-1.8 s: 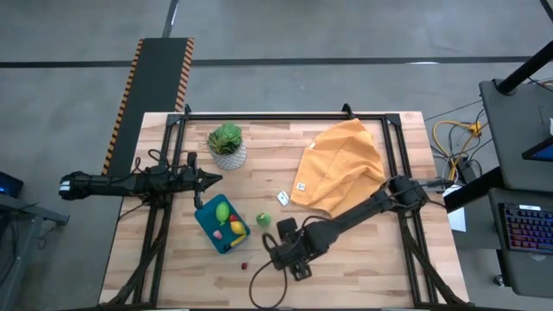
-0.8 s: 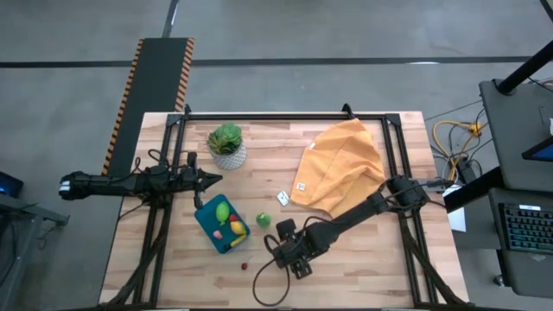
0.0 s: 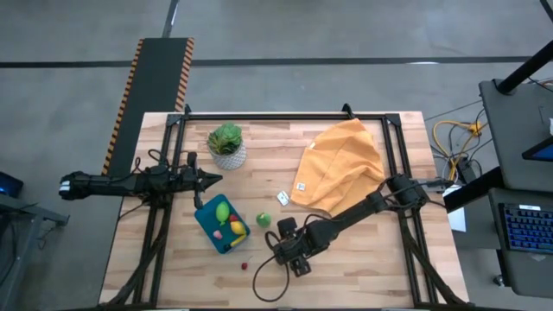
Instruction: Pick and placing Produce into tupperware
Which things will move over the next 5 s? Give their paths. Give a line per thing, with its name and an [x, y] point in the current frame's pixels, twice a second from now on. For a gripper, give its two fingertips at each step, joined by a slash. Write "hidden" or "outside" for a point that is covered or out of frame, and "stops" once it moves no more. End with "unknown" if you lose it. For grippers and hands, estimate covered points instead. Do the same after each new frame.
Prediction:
toy carrot: hidden hidden hidden hidden hidden [264, 254] [244, 249] [232, 244] [226, 241] [221, 238] [221, 238]
right gripper: [282, 241]/[289, 258] [283, 244]/[287, 255] [281, 245]/[285, 256] [279, 246]/[282, 257] [276, 247]/[280, 257] [263, 249]/[266, 259] [245, 243]/[247, 254] [234, 238]/[237, 249] [228, 235]/[231, 246] [222, 232]/[225, 244] [221, 232]/[224, 244]

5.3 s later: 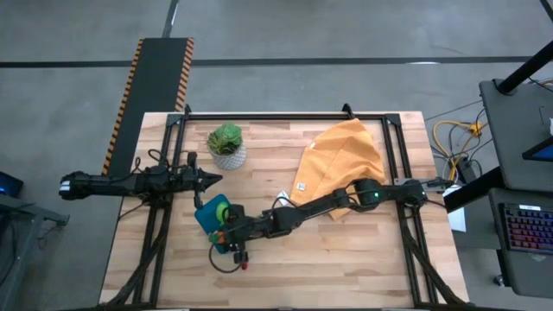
right gripper: [221, 232]/[224, 244] [220, 229]/[224, 246] [219, 229]/[225, 248] [221, 232]/[227, 251] [226, 241]/[235, 260] [234, 247]/[243, 265] [238, 248]/[249, 265] [241, 247]/[251, 264] stops

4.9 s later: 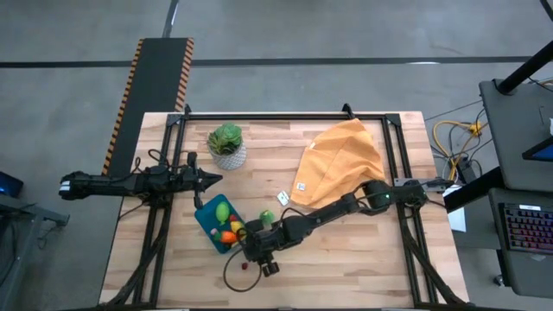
dark red cherry: [245, 265] [245, 265] [245, 265] [242, 262] [240, 259] [238, 256] [265, 254] [281, 262] [267, 213] [266, 188] [248, 203]
right gripper: [245, 247]/[252, 262] [246, 251]/[251, 260] [248, 254]/[250, 258] [248, 256]/[249, 257] [247, 253]/[248, 254] [246, 249]/[247, 250] [270, 246]/[271, 248] [283, 253]/[284, 254] [273, 210]/[273, 212] [274, 189]/[274, 191] [256, 203]/[256, 205]

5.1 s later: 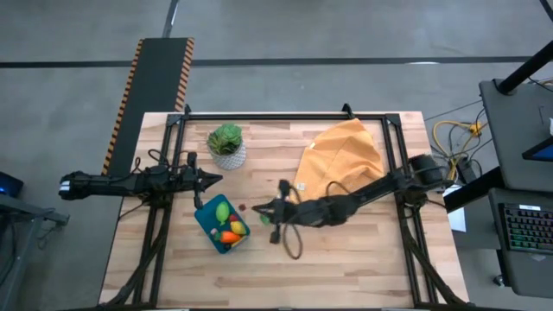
dark red cherry: [243, 207] [234, 223] [226, 239] [229, 243] stops
right gripper: [251, 207]/[251, 209] [243, 223]/[243, 225] [234, 238]/[234, 240] [235, 238]/[236, 243] [233, 232]/[237, 249] [232, 226]/[235, 246] [244, 223]/[248, 244] [277, 223]/[283, 240] [296, 214]/[300, 228] [290, 205]/[289, 220] [286, 205]/[284, 222]

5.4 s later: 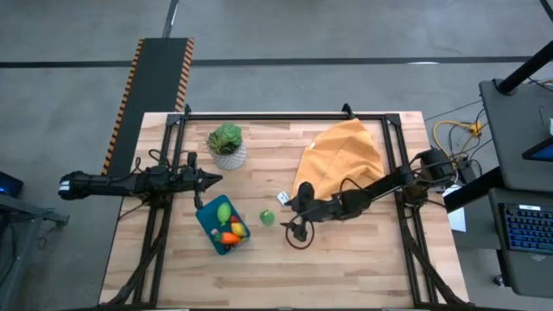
green toy pear: [267, 217] [267, 217] [267, 217] [267, 217] [267, 216] [267, 215] [265, 213] [257, 214] [243, 217] [227, 220] [215, 221]
right gripper: [283, 204]/[279, 224] [276, 209]/[272, 230] [270, 206]/[265, 227] [266, 204]/[261, 224] [265, 203]/[261, 223] [264, 205]/[260, 221] [261, 205]/[258, 220] [253, 206]/[250, 221] [236, 209]/[235, 225] [223, 211]/[221, 228] [212, 212]/[211, 229]

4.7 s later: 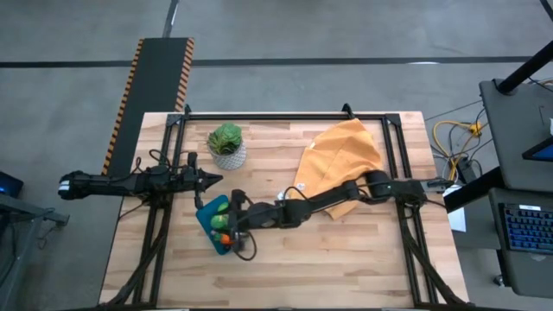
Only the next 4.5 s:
right gripper: [216, 213]/[214, 230] [210, 212]/[208, 228] [209, 208]/[208, 224] [208, 206]/[209, 225] [207, 205]/[210, 227] [217, 212]/[221, 234] [234, 223]/[239, 243] [257, 214]/[262, 231] [285, 191]/[288, 206] [314, 168]/[314, 181]

